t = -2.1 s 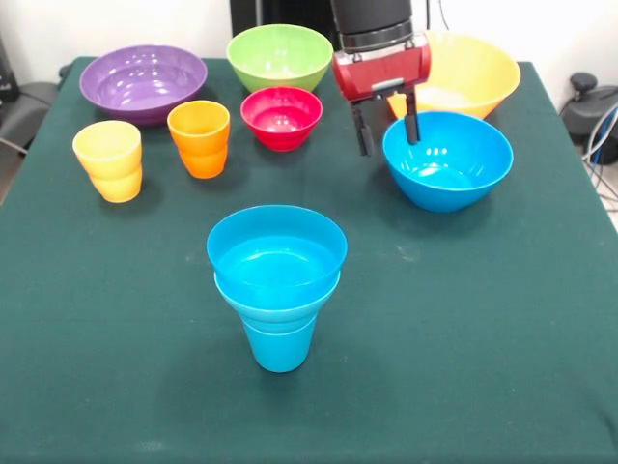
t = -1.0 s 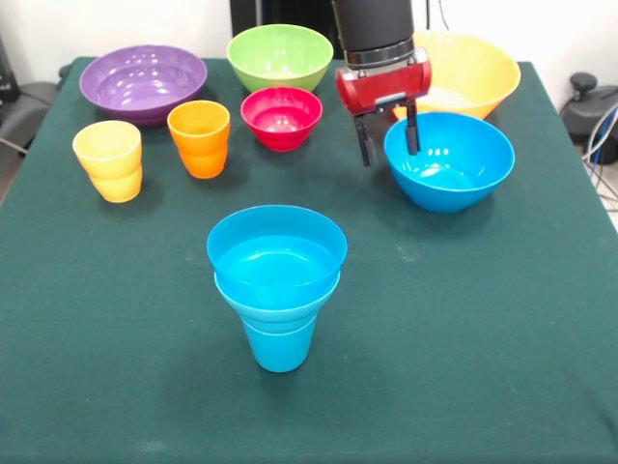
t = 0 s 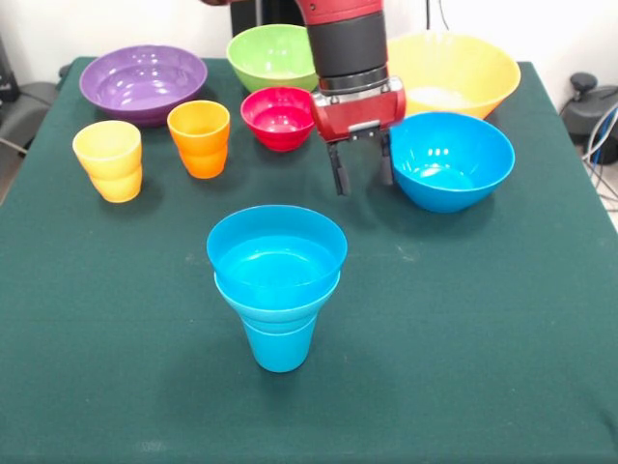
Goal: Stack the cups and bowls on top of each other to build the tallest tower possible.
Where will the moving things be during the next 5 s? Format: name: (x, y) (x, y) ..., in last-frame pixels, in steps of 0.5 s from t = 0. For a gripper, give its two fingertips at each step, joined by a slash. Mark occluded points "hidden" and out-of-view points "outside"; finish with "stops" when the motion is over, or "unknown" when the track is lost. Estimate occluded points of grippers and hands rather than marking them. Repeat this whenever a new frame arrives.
gripper: (388, 183)/(354, 190) (387, 183)/(355, 191) (385, 164)/(351, 173) (366, 139)/(330, 148) (392, 139)/(357, 148) (430, 145)/(397, 156) (433, 150)/(401, 162) (428, 155)/(396, 167) (427, 157)/(396, 168) (411, 158)/(379, 169) (396, 157)/(365, 167)

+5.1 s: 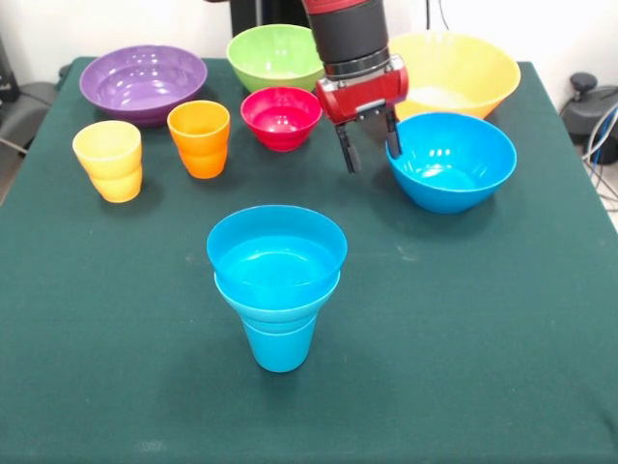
large blue bowl: (452, 161) (444, 163) (437, 165) (437, 165) (438, 165) (440, 165) (441, 165) (445, 165) (439, 163) (432, 155) (492, 133)
gripper: (395, 156)/(365, 167) (396, 155)/(367, 166) (396, 155)/(367, 166) (396, 155)/(367, 166) (396, 155)/(367, 166) (396, 160)/(366, 171) (403, 169)/(374, 180) (395, 172)/(395, 172) (384, 170)/(384, 171) (384, 166)/(384, 166) (447, 148)/(447, 148)

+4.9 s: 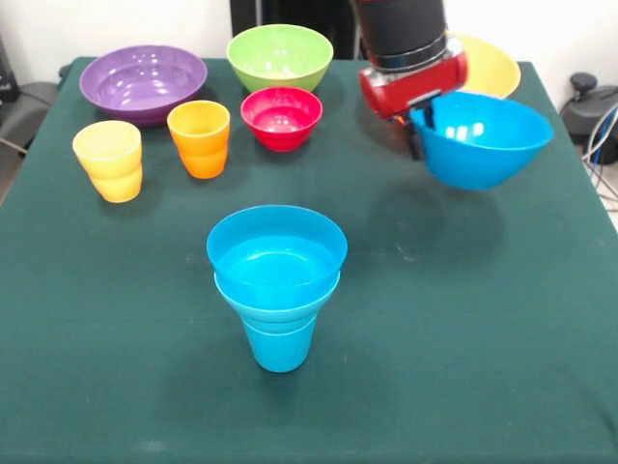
large blue bowl: (480, 139) (539, 109) (558, 85) (543, 68) (533, 46) (504, 34) (443, 68) (399, 121) (403, 136) (435, 120) (483, 105)
gripper: (411, 160)/(411, 160) (486, 133)/(486, 133) (502, 120)/(502, 120) (460, 124)/(460, 124) (443, 106)/(443, 106) (436, 72)/(436, 72) (357, 97)/(357, 97) (296, 167)/(296, 167) (302, 189)/(302, 189) (325, 181)/(325, 181) (373, 170)/(373, 170)

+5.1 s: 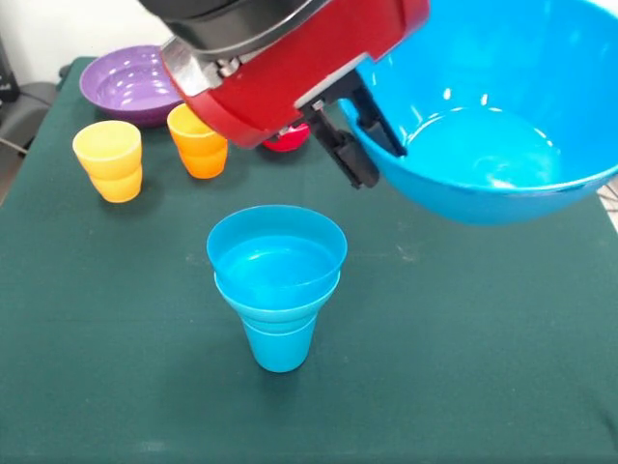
large blue bowl: (493, 102) (502, 91) (448, 92) (420, 91) (419, 92) (391, 124) (367, 145) (338, 158) (304, 172) (282, 175) (273, 166)
gripper: (396, 164)/(396, 164) (402, 158)/(402, 158) (351, 159)/(351, 159) (325, 153)/(325, 153) (331, 149)/(331, 149) (302, 188)/(302, 188) (287, 207)/(287, 207) (255, 221)/(255, 221) (220, 237)/(220, 237) (199, 245)/(199, 245) (193, 234)/(193, 234)

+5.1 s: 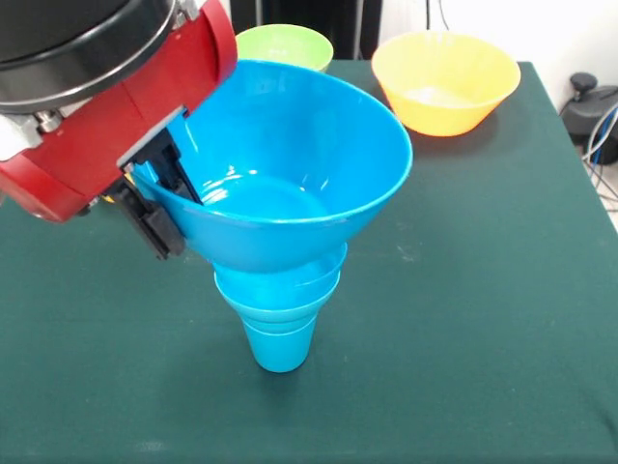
large blue bowl: (271, 164) (283, 135) (293, 115) (299, 119) (306, 126) (311, 129) (306, 124) (296, 118) (297, 116) (305, 116) (302, 132)
gripper: (195, 231)/(195, 231) (210, 197)/(210, 197) (223, 184)/(223, 184) (229, 191)/(229, 191) (242, 204)/(242, 204) (249, 203)/(249, 203) (243, 200)/(243, 200) (236, 191)/(236, 191) (243, 191)/(243, 191) (257, 192)/(257, 192) (257, 196)/(257, 196)

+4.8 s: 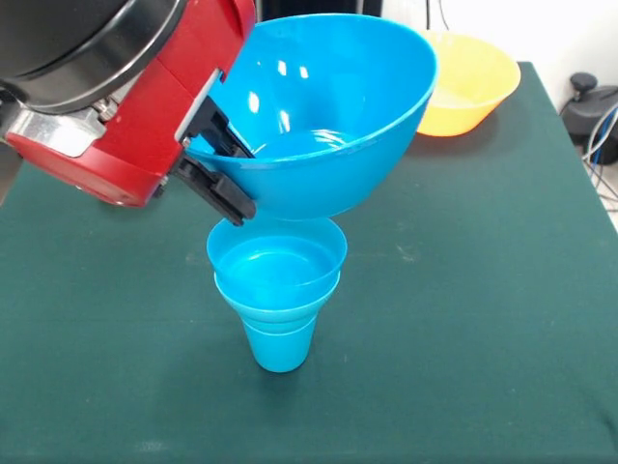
large blue bowl: (310, 115) (291, 159) (269, 204) (265, 214) (265, 214) (265, 214) (266, 218) (265, 227) (257, 238) (251, 243) (242, 230)
gripper: (261, 190)/(261, 190) (235, 233)/(235, 233) (205, 279)/(205, 279) (203, 281)/(203, 281) (203, 281)/(203, 281) (202, 282)/(202, 282) (205, 286)/(205, 286) (208, 296)/(208, 296) (200, 308)/(200, 308) (197, 311)/(197, 311) (199, 297)/(199, 297)

